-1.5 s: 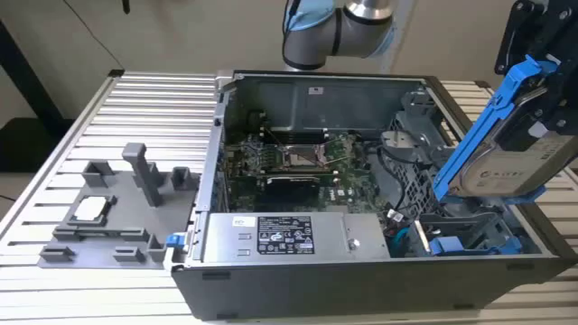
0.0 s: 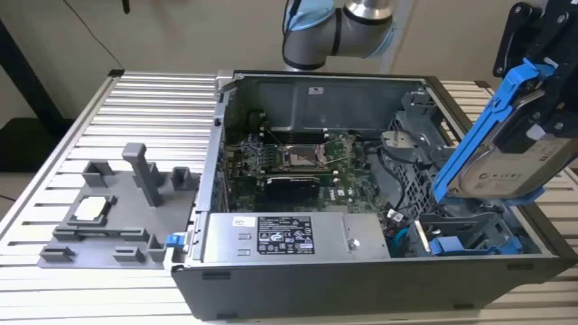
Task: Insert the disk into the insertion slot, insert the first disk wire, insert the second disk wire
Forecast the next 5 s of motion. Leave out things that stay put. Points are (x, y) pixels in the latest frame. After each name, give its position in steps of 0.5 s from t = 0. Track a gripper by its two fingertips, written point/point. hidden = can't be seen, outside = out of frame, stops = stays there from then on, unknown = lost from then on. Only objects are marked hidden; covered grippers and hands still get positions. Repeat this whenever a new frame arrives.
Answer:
hard disk in blue caddy: (529, 139) (526, 146) (522, 153) (519, 159) (516, 165) (512, 170) (509, 175) (506, 180) (502, 184) (498, 189) (495, 193)
gripper: (495, 133)/(509, 150) (492, 139)/(506, 156) (492, 147)/(506, 164) (492, 152)/(506, 169) (489, 157)/(502, 174) (486, 162)/(499, 179) (488, 166)/(501, 183) (485, 171)/(498, 188) (481, 175)/(493, 192) (477, 179)/(489, 196) (474, 182)/(485, 199)

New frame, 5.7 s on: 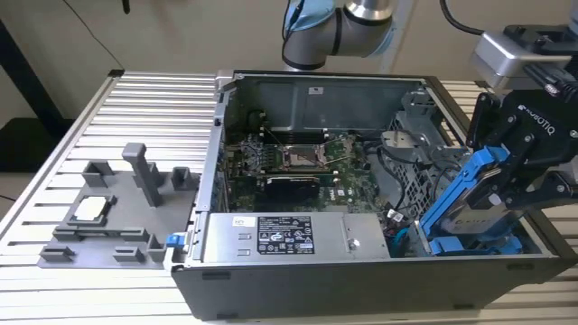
hard disk in blue caddy: (490, 199) (489, 201) (487, 204) (485, 206) (484, 209) (484, 210) (483, 212) (483, 213) (480, 216) (471, 225) (461, 234)
gripper: (469, 189)/(479, 205) (465, 194)/(475, 210) (461, 198)/(471, 215) (461, 199)/(470, 215) (461, 199)/(470, 215) (459, 195)/(473, 219) (458, 194)/(474, 220) (461, 199)/(470, 215) (460, 199)/(469, 215) stops

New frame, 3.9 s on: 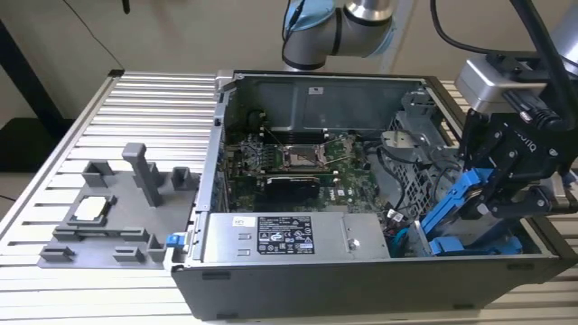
hard disk in blue caddy: (482, 214) (472, 223) (463, 233) (453, 242) (447, 247) stops
gripper: (460, 199)/(469, 215) (457, 198)/(466, 214) (456, 198)/(465, 215) (456, 195)/(468, 217) (459, 190)/(472, 212) (464, 187)/(477, 209) (470, 187)/(482, 209) (478, 187)/(491, 209) (483, 184)/(496, 206) stops

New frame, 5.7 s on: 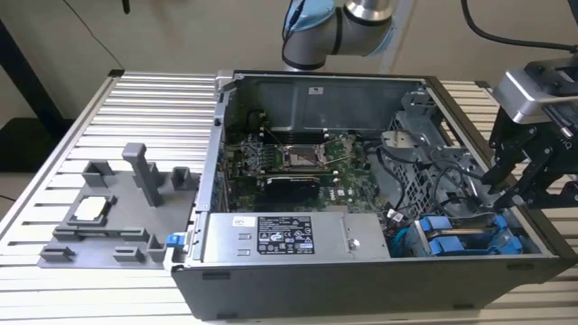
gripper: (490, 182)/(503, 203) (493, 182)/(507, 203) (497, 181)/(510, 202) (497, 178)/(510, 199) (495, 175)/(509, 196) (495, 176)/(508, 196) (496, 178)/(507, 195) (499, 184)/(503, 190) (495, 184)/(499, 190) (486, 185)/(490, 192) (485, 188)/(489, 194)

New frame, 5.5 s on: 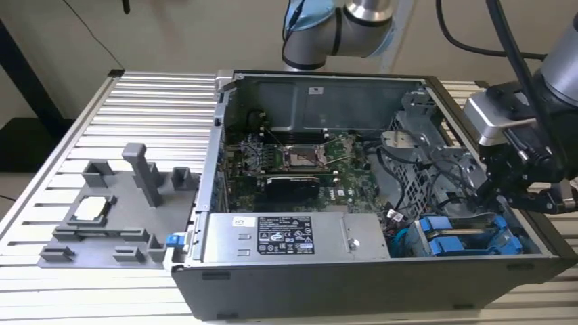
gripper: (487, 195)/(491, 202) (486, 203)/(490, 209) (487, 205)/(491, 212) (486, 206)/(491, 213) (485, 209)/(489, 215) (484, 210)/(488, 216) (484, 209)/(488, 216) stops

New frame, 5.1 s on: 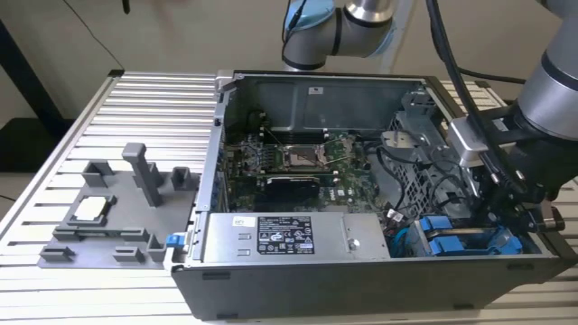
gripper: (481, 212)/(484, 219) (479, 210)/(486, 222) (484, 205)/(491, 217) (492, 196)/(499, 208) (495, 192)/(503, 204) (495, 192)/(503, 204) (485, 192)/(492, 204) (477, 189)/(484, 201) (477, 183)/(483, 195) (479, 177)/(485, 189) (480, 172)/(486, 184)

